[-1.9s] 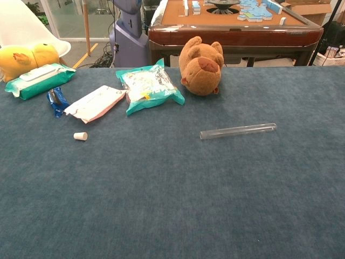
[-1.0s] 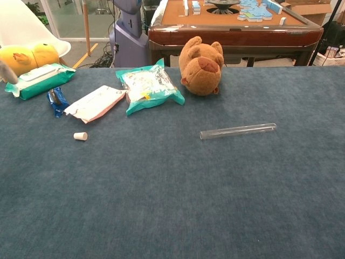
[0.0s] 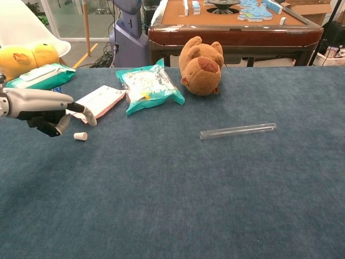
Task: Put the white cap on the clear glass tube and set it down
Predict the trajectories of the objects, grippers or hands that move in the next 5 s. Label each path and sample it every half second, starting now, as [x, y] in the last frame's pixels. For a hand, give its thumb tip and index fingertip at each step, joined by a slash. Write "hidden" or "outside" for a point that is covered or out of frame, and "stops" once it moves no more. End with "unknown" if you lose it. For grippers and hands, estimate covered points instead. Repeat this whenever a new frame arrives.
white cap: [81, 136] [81, 136] [79, 135] [73, 134] [70, 133] [70, 133] [70, 133] [70, 133] [70, 133] [69, 134] [72, 126]
left robot hand: [68, 116]/[95, 125] [70, 128]/[93, 137] [61, 127]/[85, 137] [53, 123]/[77, 132] [47, 117]/[72, 125] [64, 124]/[78, 118] [73, 129]/[80, 120] [68, 133]/[75, 124] [69, 135]/[74, 127] [70, 135]/[72, 129] [72, 127]/[73, 121]

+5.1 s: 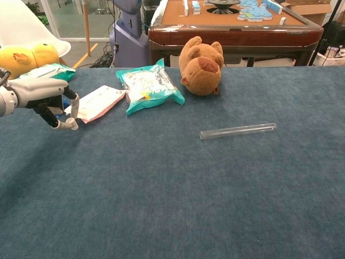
white cap: [72, 124] [64, 121] [57, 122] [53, 126] [52, 128] [50, 129] [47, 103] [56, 51] [79, 41] [98, 46] [107, 50]
clear glass tube: [238, 131] [238, 131] [238, 131] [238, 131] [238, 131] [238, 130] [226, 113] [189, 96] [163, 91] [152, 92] [148, 95]
left robot hand: [73, 125]/[73, 119] [64, 122]/[65, 116] [56, 123]/[59, 116] [52, 127]/[54, 120] [51, 129]/[53, 122] [49, 131]/[51, 124] [45, 102]/[47, 96] [53, 49]/[56, 44] [76, 40]/[78, 35] [96, 46]/[97, 39] [104, 49]/[105, 43]
right robot hand: outside [281, 115]/[273, 103] [258, 123]/[253, 111] [239, 133]/[237, 123] [236, 135]/[237, 126] [233, 135]/[236, 129] [223, 117]/[225, 112] [187, 101]/[191, 97] [161, 96]/[166, 92] [150, 98]/[154, 93] [145, 100]/[150, 96]

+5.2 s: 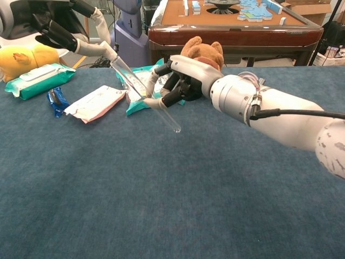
white cap: [109, 51] [110, 53] [111, 56] [111, 58] [107, 66] [126, 89] [149, 116] [152, 132] [152, 138] [153, 142] [153, 142]
clear glass tube: [147, 96] [146, 96] [145, 98] [144, 98] [145, 99] [172, 107] [196, 119] [196, 133] [196, 137] stops
left robot hand: [106, 50]/[107, 44] [107, 52]/[109, 46] [108, 55]/[110, 49] [110, 58]/[111, 52] [109, 61]/[116, 49] [91, 65]/[103, 38] [72, 70]/[86, 32] [68, 76]/[83, 37] [66, 77]/[81, 37] [48, 74]/[62, 37] [22, 73]/[36, 39]
right robot hand: [144, 100]/[149, 97] [144, 101]/[148, 97] [142, 102]/[147, 98] [140, 102]/[145, 98] [142, 102]/[147, 98] [166, 110]/[170, 105] [188, 124]/[191, 118] [188, 137]/[191, 131] [188, 141]/[187, 128] [208, 120]/[203, 100] [237, 85]/[232, 66]

